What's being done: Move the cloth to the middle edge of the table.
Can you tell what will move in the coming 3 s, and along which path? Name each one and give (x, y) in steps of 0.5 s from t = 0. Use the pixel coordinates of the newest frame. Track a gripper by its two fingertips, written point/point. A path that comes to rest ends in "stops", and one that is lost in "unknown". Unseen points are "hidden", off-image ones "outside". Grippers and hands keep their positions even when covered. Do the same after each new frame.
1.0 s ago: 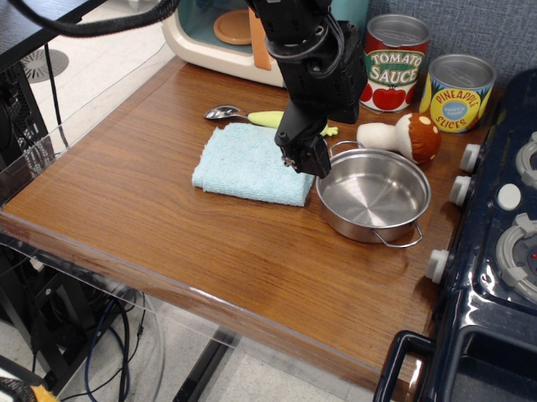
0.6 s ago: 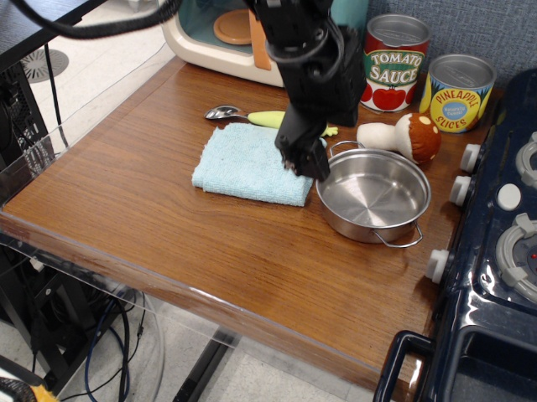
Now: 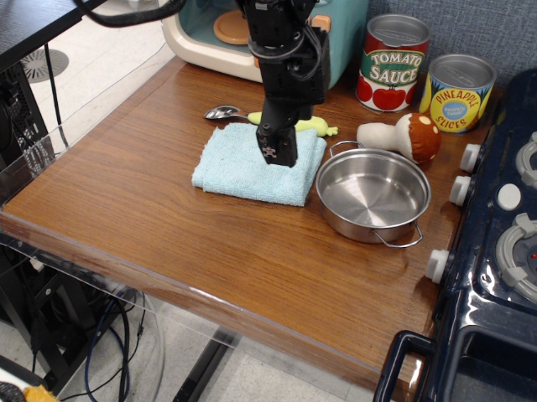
light blue cloth: (259, 163) (259, 163) (259, 163) (228, 200) (197, 236) (208, 246) (210, 248)
black robot gripper: (279, 164)/(290, 165) (271, 171)/(279, 168) (263, 178)/(268, 172) (232, 218)/(237, 211) (201, 259)/(206, 250) (213, 263)/(218, 253) (227, 229)/(232, 222)

